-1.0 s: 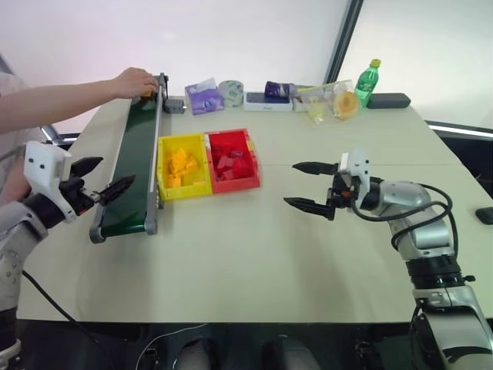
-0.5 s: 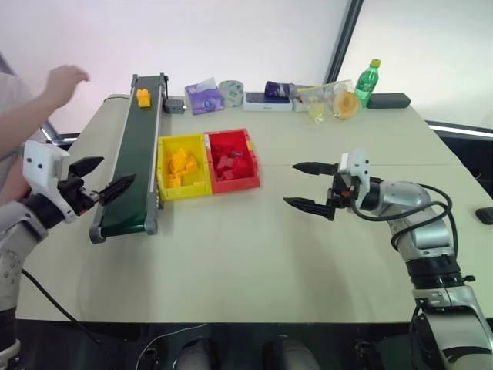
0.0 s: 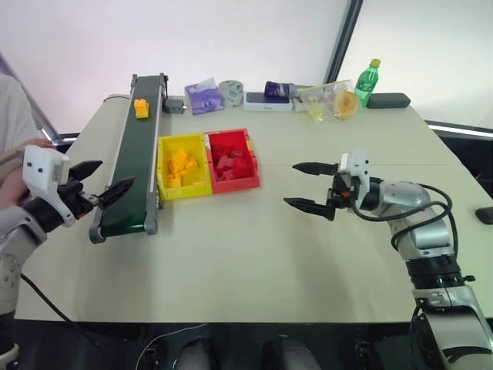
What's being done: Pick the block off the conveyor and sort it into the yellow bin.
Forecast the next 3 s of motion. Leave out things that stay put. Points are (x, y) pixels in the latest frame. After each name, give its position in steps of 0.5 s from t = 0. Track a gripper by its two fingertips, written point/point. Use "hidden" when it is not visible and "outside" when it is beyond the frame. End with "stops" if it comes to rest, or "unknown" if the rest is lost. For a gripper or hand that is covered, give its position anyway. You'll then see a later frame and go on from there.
yellow toy block: (141, 109) (138, 120) (136, 134) (134, 149) (131, 166) (132, 177) (160, 151)
left gripper: (102, 162)/(135, 177) (101, 159)/(135, 172) (100, 165)/(133, 177) (102, 167)/(137, 177) (113, 169)/(146, 177) (123, 175)/(143, 178) (151, 153)/(170, 154)

